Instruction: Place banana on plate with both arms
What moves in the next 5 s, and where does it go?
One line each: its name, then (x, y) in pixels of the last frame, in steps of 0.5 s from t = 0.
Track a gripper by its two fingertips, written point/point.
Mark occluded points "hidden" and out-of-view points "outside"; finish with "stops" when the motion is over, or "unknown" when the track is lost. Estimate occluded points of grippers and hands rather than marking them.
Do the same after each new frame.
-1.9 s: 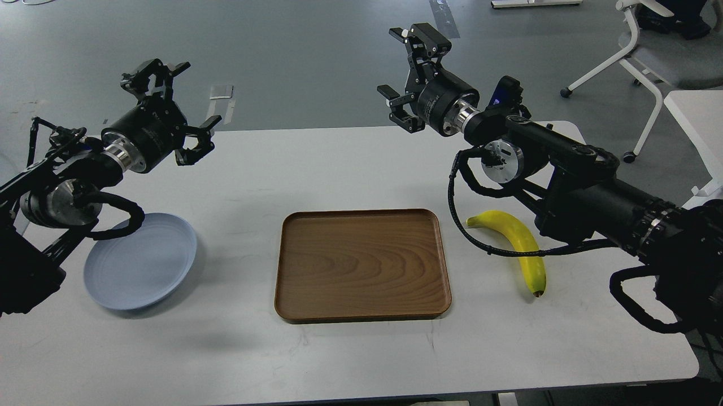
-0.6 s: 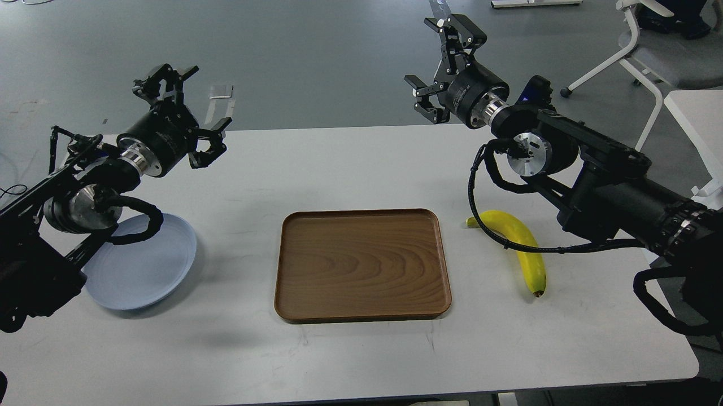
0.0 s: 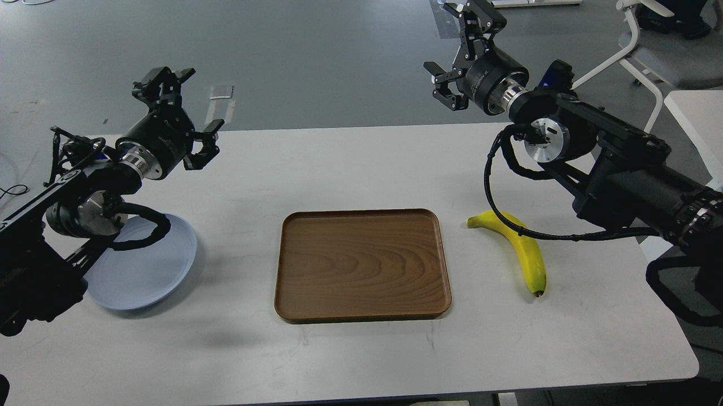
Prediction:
light blue plate: (141, 262) (141, 262) (141, 262) (141, 262) (141, 262) (141, 262) (141, 262) (141, 262) (136, 262) (138, 260) (180, 215)
robot's left gripper: (199, 61)/(228, 107) (212, 65)/(239, 111) (199, 45)/(184, 80) (155, 190)/(115, 191) (121, 217)/(79, 222) (117, 235)/(74, 239) (110, 231)/(75, 236) (109, 238)/(76, 243) (92, 245)/(92, 245) (96, 246)/(96, 246) (122, 210)/(122, 210)
robot's right gripper: (461, 2)/(439, 56) (456, 14)/(437, 67) outside/(437, 42) outside/(442, 14) (484, 13)/(460, 65) (488, 20)/(465, 71) (485, 25)/(463, 75) (488, 28)/(467, 78) (487, 26)/(465, 76) (489, 27)/(468, 77) outside/(469, 41)

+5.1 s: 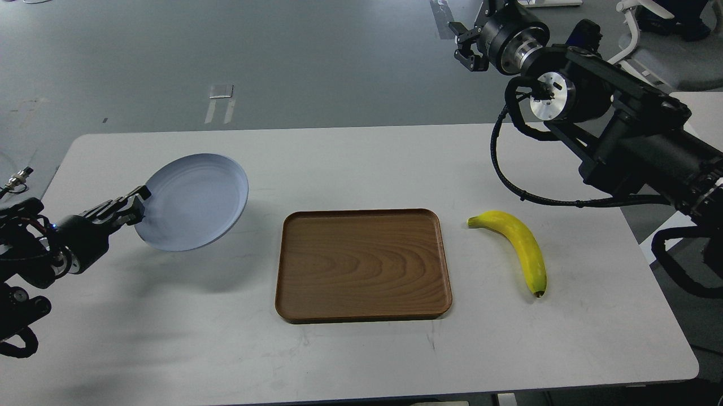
light blue plate: (191, 202) (281, 190) (344, 216) (366, 240) (370, 246) (374, 258) stops
robot's left gripper: (139, 193)/(139, 193) (247, 156)/(247, 156) (319, 173)/(319, 173) (339, 201)/(339, 201) (345, 206)/(345, 206) (363, 216)/(337, 207) (308, 97)/(281, 111) outside/(203, 31) outside/(205, 42) outside/(202, 48) (160, 7)/(195, 57)
robot's right gripper: outside/(468, 26) outside outside outside/(474, 2) outside/(474, 7) outside/(477, 11) outside/(491, 11) (505, 52)/(536, 69) (539, 154)/(573, 158) (522, 215)/(555, 219) (532, 233)/(532, 233)

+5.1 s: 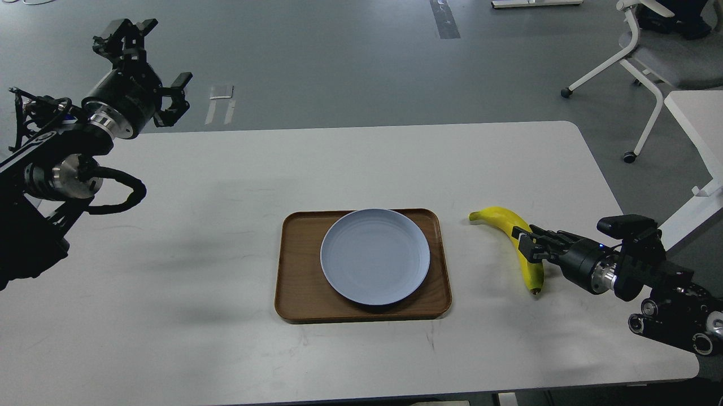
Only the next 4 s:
yellow banana: (517, 241) (500, 209) (449, 196) (392, 222) (392, 244) (382, 250) stops
robot's left gripper: (160, 10)/(194, 59) (160, 14)/(193, 62) (162, 17)/(195, 65) (158, 20)/(191, 68) (146, 16)/(180, 64) (159, 18)/(193, 67) (183, 23)/(216, 71) (204, 65)/(232, 110) (207, 67)/(235, 112)
robot's right gripper: (531, 232)/(531, 232) (519, 217)/(519, 217) (450, 148)/(450, 148) (400, 210)/(400, 210) (391, 237)/(419, 221) (406, 142)/(436, 141) (457, 39)/(453, 89) (438, 33)/(427, 86) (434, 31)/(423, 83)

